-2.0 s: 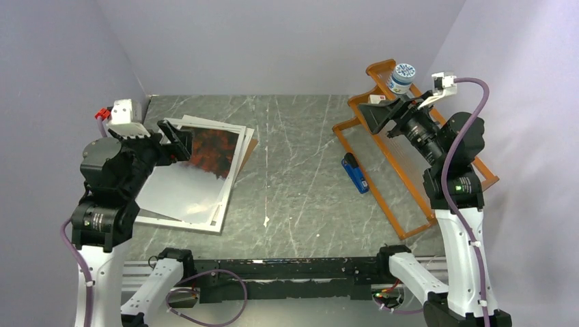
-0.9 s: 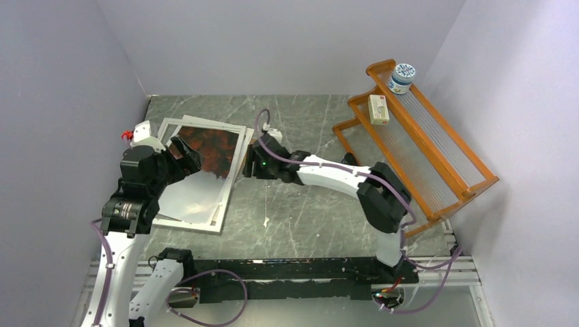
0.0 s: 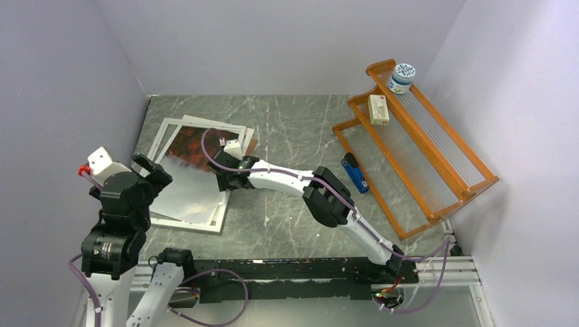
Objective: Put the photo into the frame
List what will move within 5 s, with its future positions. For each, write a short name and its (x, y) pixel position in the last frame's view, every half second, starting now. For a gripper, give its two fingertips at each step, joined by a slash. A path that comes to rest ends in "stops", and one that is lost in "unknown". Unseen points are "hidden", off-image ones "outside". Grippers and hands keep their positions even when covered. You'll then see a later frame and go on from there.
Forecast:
white picture frame: (191, 173) (199, 174) (207, 174) (213, 172) (214, 173) (216, 173) (234, 174) (262, 174) (278, 173) stops
robot's left gripper: (133, 185)/(158, 165) (136, 181)/(162, 161) (148, 166)/(172, 148) (166, 158)/(189, 143) (176, 161)/(198, 147) (176, 165)/(199, 151) (177, 167)/(200, 153) (185, 167)/(206, 154) (186, 171)/(207, 158) (169, 174)/(189, 157) (156, 162)/(171, 149)
robot's right gripper: (227, 185)/(242, 182) (235, 182)/(240, 181) (251, 175)/(255, 175) (279, 159)/(279, 159) (258, 169)/(269, 168) (262, 177)/(269, 176) (275, 179)/(277, 179) (312, 182)/(314, 182) (326, 181)/(329, 180) (304, 166)/(317, 167) (223, 204)/(232, 206)

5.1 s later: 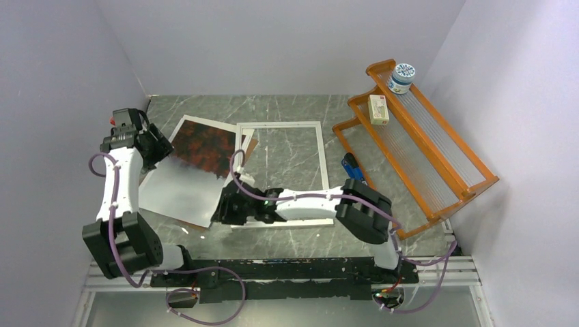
red and white photo: (192, 170) (192, 170) (192, 169) (193, 168) (193, 168) (193, 168) (191, 167) (188, 169) (181, 177) (179, 179) (202, 187)
robot's left gripper: (155, 166)/(171, 153) (154, 174)/(172, 160) (154, 177)/(172, 163) (154, 177)/(173, 164) (156, 177)/(175, 164) (156, 178)/(175, 164) (147, 174)/(167, 160) (141, 174)/(161, 159) (141, 174)/(161, 159) (143, 175)/(163, 160) (168, 179)/(183, 166)
robot's right gripper: (213, 218)/(223, 220) (207, 224)/(216, 227) (201, 226)/(209, 229) (198, 227)/(202, 228) (199, 228)/(202, 229) (198, 226)/(198, 226) (197, 220)/(197, 220) (197, 219)/(197, 219) (193, 227)/(193, 227) (207, 223)/(207, 223) (255, 210)/(255, 210)

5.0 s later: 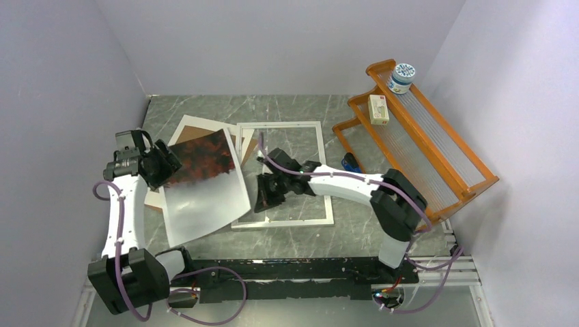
red and white photo: (203, 187) (215, 188) (217, 188) (214, 188) (209, 188) (204, 179) (199, 172) (196, 170) stops
clear plastic sheet: (212, 188) (227, 189) (228, 189) (225, 189) (219, 188) (211, 182) (205, 175) (222, 168) (249, 165) (267, 173) (275, 174)
robot's left gripper: (169, 180)/(183, 166) (188, 196)/(197, 184) (187, 205)/(196, 193) (188, 206)/(197, 194) (189, 205)/(198, 193) (184, 187)/(194, 174) (188, 190)/(198, 178) (190, 194)/(200, 181) (193, 193)/(203, 180) (202, 192)/(212, 180) (213, 180)/(223, 170)
robot's right gripper: (256, 211)/(256, 211) (275, 209)/(282, 209) (268, 191)/(272, 191) (262, 195)/(268, 195) (255, 195)/(256, 195) (244, 184)/(244, 184) (233, 174)/(233, 174) (255, 171)/(256, 171) (288, 163)/(288, 163) (307, 171)/(307, 171) (313, 175)/(313, 175)

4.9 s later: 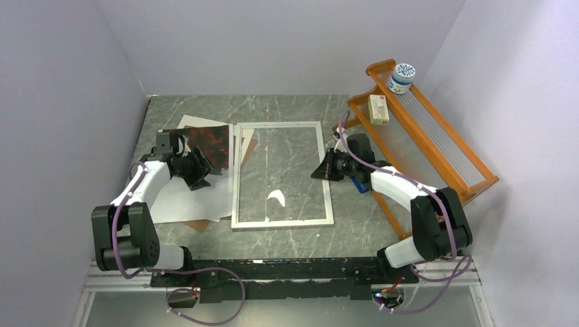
clear plastic sheet: (275, 174) (274, 174) (273, 174) (272, 170) (269, 164) (259, 159) (246, 155) (256, 169) (267, 175) (272, 175) (275, 175)
robot's left gripper: (210, 184)/(221, 173) (216, 173)/(226, 164) (223, 176)/(234, 167) (221, 176)/(232, 168) (204, 171)/(216, 162) (198, 177)/(210, 166) (188, 179)/(201, 167) (187, 182)/(200, 169) (209, 178)/(221, 167) (224, 179)/(237, 170) (228, 179)/(241, 170)
robot's right gripper: (312, 175)/(312, 175) (310, 176)/(311, 176) (303, 173)/(309, 175) (308, 169)/(308, 169) (303, 155)/(303, 156) (294, 156)/(294, 156) (274, 144)/(274, 144) (295, 175)/(295, 175) (304, 179)/(304, 179) (307, 179)/(307, 179) (310, 181)/(310, 181)

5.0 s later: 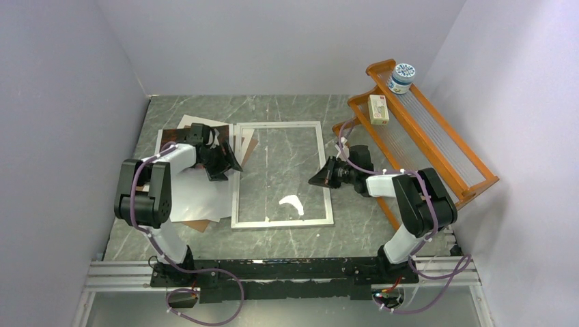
robot's left gripper: (228, 178)/(242, 170) (229, 177)/(242, 169) (229, 177)/(242, 170) (229, 177)/(242, 170) (229, 174)/(245, 165) (227, 167)/(242, 157) (211, 166)/(226, 153) (211, 169)/(227, 156) (208, 173)/(225, 160) (216, 179)/(232, 168) (220, 186)/(233, 177)
robot's right gripper: (310, 181)/(310, 181) (311, 184)/(311, 184) (312, 183)/(312, 183) (312, 184)/(312, 184) (312, 184)/(312, 184) (312, 185)/(312, 185) (311, 185)/(311, 186) (306, 182)/(316, 186) (316, 179)/(332, 184) (317, 182)/(324, 184) (311, 191)/(317, 193)

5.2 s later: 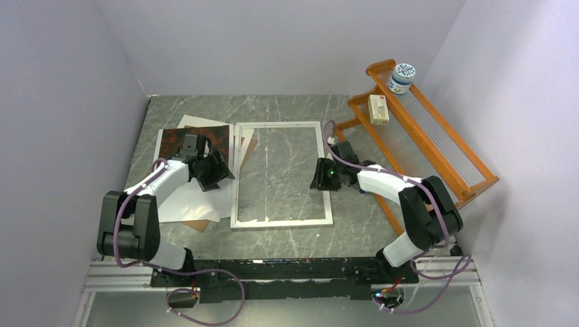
robot's left gripper: (219, 186)/(233, 177) (219, 184)/(234, 175) (219, 177)/(234, 168) (222, 180)/(234, 172) (225, 154)/(237, 148) (232, 152)/(241, 150) (235, 151)/(239, 150) (236, 151)/(239, 151) (236, 151)/(239, 151) (232, 148)/(246, 145) (235, 173)/(245, 170)
robot's right gripper: (311, 187)/(318, 188) (306, 158)/(316, 159) (299, 137)/(314, 138) (294, 139)/(307, 140) (290, 150)/(302, 152) (303, 165)/(314, 168) (304, 167)/(314, 169) stops

